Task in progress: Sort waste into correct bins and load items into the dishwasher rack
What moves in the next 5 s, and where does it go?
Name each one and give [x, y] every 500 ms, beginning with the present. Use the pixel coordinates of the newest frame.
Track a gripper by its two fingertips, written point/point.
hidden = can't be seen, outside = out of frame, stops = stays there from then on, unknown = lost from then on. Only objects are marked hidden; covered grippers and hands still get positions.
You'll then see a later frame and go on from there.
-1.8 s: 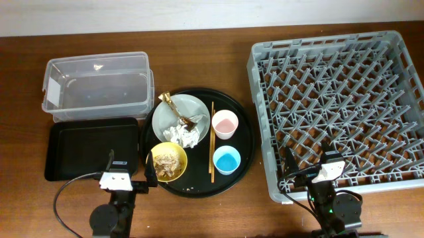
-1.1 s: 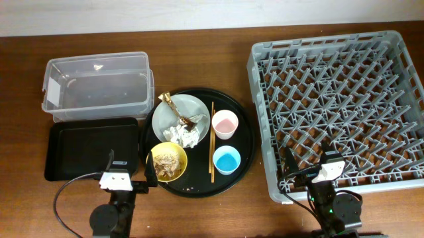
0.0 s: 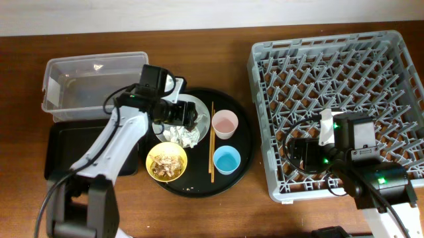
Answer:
gold foil wrapper: [178, 112] [178, 112] [159, 101] [140, 90] hidden [136, 87] stops
crumpled white napkin: [183, 134] [183, 134] [183, 133] [183, 133] [161, 98] [128, 89] stops
yellow bowl: [166, 161] [166, 161] [166, 161] [166, 161] [166, 161] [166, 161] [166, 161] [167, 162] [134, 143] [115, 129] [122, 124]
food scraps: [166, 165] [166, 165] [166, 165] [166, 165] [166, 165] [166, 165] [166, 165] [167, 165] [133, 146] [112, 151] [105, 153]
robot's left gripper: [172, 113]/[197, 115] [178, 115]/[187, 114] [180, 95]/[180, 95] [134, 97]/[156, 94] [177, 135]/[177, 135] [94, 74]/[122, 70] [182, 158]/[205, 161] [186, 164]/[192, 164] [166, 141]/[166, 141] [110, 126]/[110, 126] [99, 112]/[99, 112]

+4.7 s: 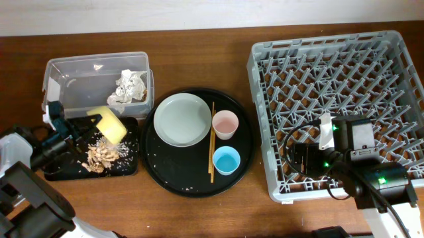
yellow bowl: [108, 124] [132, 123] [156, 122] [174, 121] [172, 116] stops
blue cup: [227, 160] [227, 160] [227, 160] [226, 159] [221, 156] [224, 134] [231, 123] [239, 125] [243, 126] [307, 123] [327, 129]
robot's left gripper: [102, 116]/[102, 116] [102, 117]/[102, 117] [167, 115]/[167, 115] [187, 128]/[196, 131] [213, 163]/[217, 165] [204, 107]/[204, 107] [226, 121]/[226, 121] [234, 123]/[234, 123] [204, 125]/[211, 125] [141, 136]/[154, 135] [140, 136]/[153, 135]
robot's right gripper: [290, 152]/[325, 152] [290, 154]/[325, 154] [290, 154]/[326, 154] [290, 154]/[326, 154] [290, 155]/[326, 155] [250, 139]/[270, 129] [242, 135]/[238, 122] [241, 134]/[239, 123] [242, 132]/[249, 127] [304, 124]/[323, 124] [323, 128]/[340, 132]

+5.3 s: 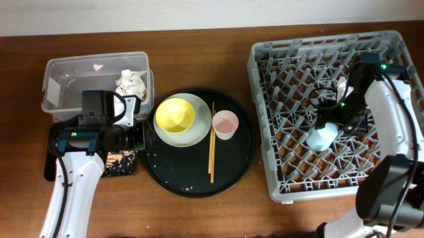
pink cup: [225, 124] [223, 128] [214, 125] [207, 112] [211, 110] [213, 114] [214, 115] [220, 115] [240, 118] [260, 122] [292, 125]
robot's left gripper: [139, 137]/[154, 135] [189, 113]/[207, 117] [214, 134]/[214, 134] [196, 101]/[196, 101] [203, 108]/[203, 108] [213, 114]/[213, 114] [212, 114]/[212, 114] [212, 113]/[212, 113] [213, 114]/[213, 114] [184, 120]/[189, 119] [143, 134]/[151, 132]
robot's right gripper: [316, 128]/[343, 134] [316, 123]/[344, 130] [315, 122]/[343, 130] [278, 120]/[298, 118] [219, 134]/[224, 114] [214, 131]/[217, 112] [212, 128]/[214, 112] [209, 134]/[211, 108] [210, 126]/[212, 111] [239, 130]/[249, 122] [333, 122]/[353, 126]

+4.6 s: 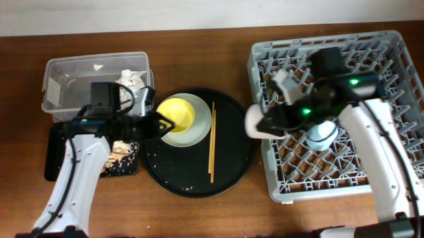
pink cup: [264, 122] [299, 126] [334, 129] [354, 132] [352, 133] [353, 132] [346, 135] [342, 138] stops
robot's left gripper: [169, 127]/[175, 126] [142, 135]/[151, 133] [143, 140]/[151, 138] stops
robot's right gripper: [260, 128]/[272, 123] [345, 124]/[365, 129] [348, 125]/[367, 131] [340, 127]/[364, 135] [338, 126]/[365, 135] [348, 128]/[366, 134] [338, 128]/[363, 137] [335, 126]/[364, 136] [348, 132]/[352, 133] [363, 137]/[371, 139] [334, 125]/[367, 139]

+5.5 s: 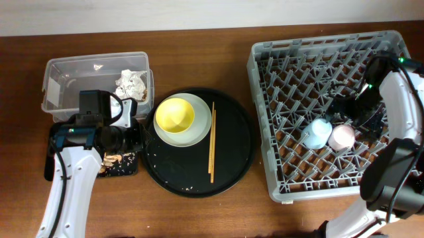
blue cup: [317, 134] [317, 134] [318, 134] [318, 136] [319, 137] [319, 137] [319, 138] [322, 140] stops
pink cup: [342, 138] [342, 138] [345, 136] [349, 133] [351, 121] [347, 109] [341, 115] [336, 117] [332, 118] stops
robot's left gripper: [142, 141]/[151, 139] [142, 141]/[151, 139] [142, 141]/[151, 139] [142, 141]/[151, 139] [142, 141]/[151, 139] [142, 140]/[151, 138] [142, 140]/[151, 138] [129, 153]/[147, 149] [98, 173]/[121, 161] stops
robot's right gripper: [327, 122]/[357, 140] [333, 124]/[358, 143] [337, 127]/[359, 144] [335, 134]/[350, 145] [347, 114]/[365, 123] [340, 108]/[357, 115] [330, 107]/[362, 121] [328, 108]/[361, 121] [215, 123]/[245, 117] [215, 165]/[241, 159] [208, 157]/[235, 152]

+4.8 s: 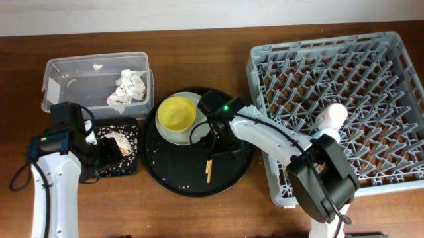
wooden chopstick: [213, 147] [215, 147] [216, 147] [219, 147] [221, 146] [231, 141] [273, 117] [275, 123] [274, 126] stops
wooden chopstick: [211, 138] [214, 138] [215, 137] [215, 137] [214, 137] [214, 136] [214, 136] [218, 136] [225, 135] [254, 130] [274, 126]
robot's right gripper: [209, 158]/[236, 152] [211, 159]/[237, 155] [219, 156]/[247, 155] [216, 177]/[230, 175] [223, 175]/[224, 175] [233, 166]/[234, 166] [281, 144]/[282, 144] [231, 126]/[248, 122] [216, 148]/[228, 147] [267, 134]/[267, 134] [273, 138]/[281, 137]

